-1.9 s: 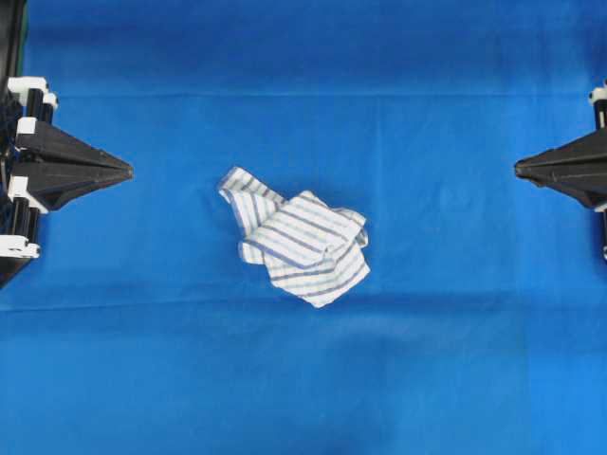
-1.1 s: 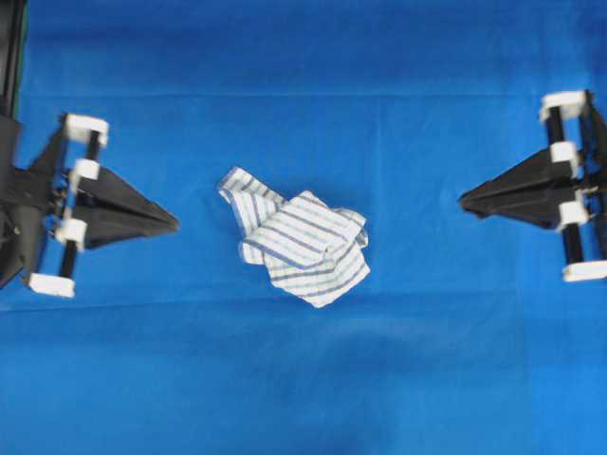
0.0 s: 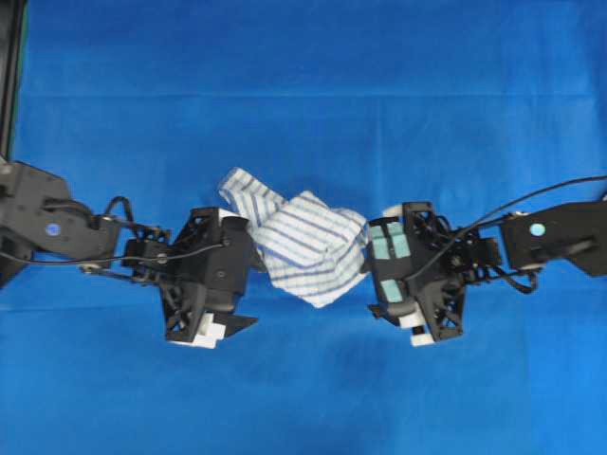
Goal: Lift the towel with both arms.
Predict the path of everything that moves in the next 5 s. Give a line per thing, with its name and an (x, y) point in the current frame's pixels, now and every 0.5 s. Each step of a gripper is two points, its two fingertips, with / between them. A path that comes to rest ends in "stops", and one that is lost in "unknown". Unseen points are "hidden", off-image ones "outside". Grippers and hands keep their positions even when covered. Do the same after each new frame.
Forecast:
blue-striped white towel: (299, 241) (302, 239) (303, 238) (301, 248) (300, 245) (302, 221) (305, 210) (313, 242) (319, 250) stops
robot's left gripper: (273, 265)/(260, 328) (288, 261)/(280, 316) (286, 274)/(285, 279) (275, 268)/(275, 274) (254, 246)/(253, 253) (233, 201)/(231, 210) (229, 198)/(228, 208) (228, 146)/(213, 245) (249, 195)/(234, 279) (269, 238)/(256, 305) (282, 250)/(271, 310)
robot's right gripper: (375, 320)/(361, 261) (353, 318)/(342, 263) (348, 284)/(345, 266) (349, 281)/(346, 263) (354, 259)/(350, 236) (384, 213)/(380, 183) (386, 211)/(382, 181) (391, 243)/(378, 147) (384, 270)/(372, 186) (398, 322)/(385, 253) (387, 344)/(376, 282)

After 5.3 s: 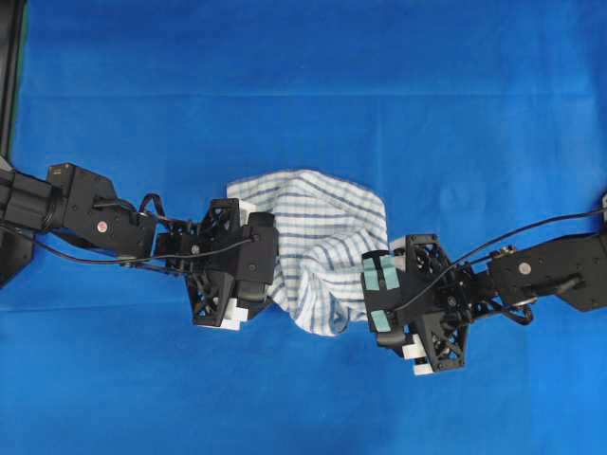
blue-striped white towel: (319, 250) (319, 248) (296, 250) (282, 227) (281, 181) (286, 187) (291, 215) (296, 243) (298, 254) stops
robot's left gripper: (283, 254)/(273, 311) (270, 279)/(269, 283) (263, 266)/(262, 271) (198, 190)/(197, 196) (174, 158)/(173, 165) (191, 141)/(186, 178) (201, 116)/(188, 215) (259, 217)/(244, 296) (298, 271)/(283, 336) (304, 291)/(289, 350) (284, 311)/(283, 317)
robot's right gripper: (384, 349)/(373, 290) (377, 315)/(373, 294) (380, 293)/(377, 270) (407, 190)/(407, 158) (426, 156)/(428, 121) (427, 164)/(430, 115) (422, 198)/(427, 100) (387, 255)/(387, 179) (373, 311)/(367, 247) (362, 331)/(355, 272) (356, 305)/(353, 286)

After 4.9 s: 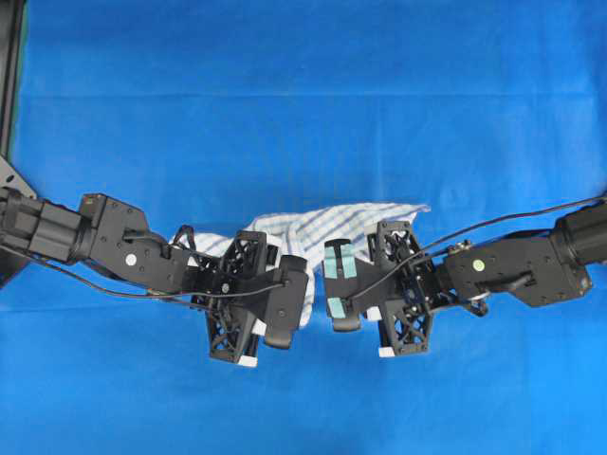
blue-striped white towel: (300, 253) (283, 254) (260, 228) (262, 191) (274, 219) (285, 246) (290, 258) (290, 258) (290, 258) (291, 253) (293, 245)
robot's left gripper: (291, 310)/(287, 324) (275, 282)/(274, 288) (223, 207)/(221, 215) (195, 156)/(193, 165) (197, 153)/(196, 163) (207, 111)/(191, 220) (230, 173)/(214, 263) (257, 261)/(242, 334) (263, 297)/(249, 359) (266, 302)/(254, 358) (248, 315)/(247, 319)
robot's right gripper: (356, 311)/(353, 287) (359, 291)/(357, 270) (380, 197)/(381, 170) (393, 138)/(397, 106) (399, 135)/(404, 101) (397, 169)/(411, 65) (389, 208)/(398, 117) (365, 297)/(362, 226) (355, 322)/(351, 260) (352, 321)/(348, 265) (347, 297)/(345, 279)

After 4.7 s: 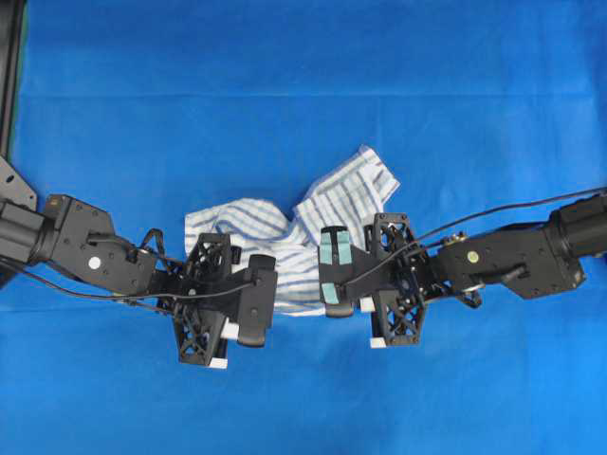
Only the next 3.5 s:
blue-striped white towel: (291, 249) (294, 242) (283, 254) (290, 223) (298, 205) (298, 224) (286, 249) (286, 249)
robot's left gripper: (259, 314)/(254, 334) (251, 305)/(250, 310) (246, 233)/(245, 239) (229, 195)/(228, 203) (223, 184)/(222, 192) (231, 151)/(219, 217) (233, 152)/(214, 252) (241, 228)/(223, 305)
robot's right gripper: (350, 305)/(348, 277) (346, 288)/(345, 268) (363, 236)/(362, 211) (384, 183)/(383, 150) (388, 175)/(387, 141) (381, 208)/(381, 98) (378, 211)/(378, 106) (373, 265)/(372, 183)

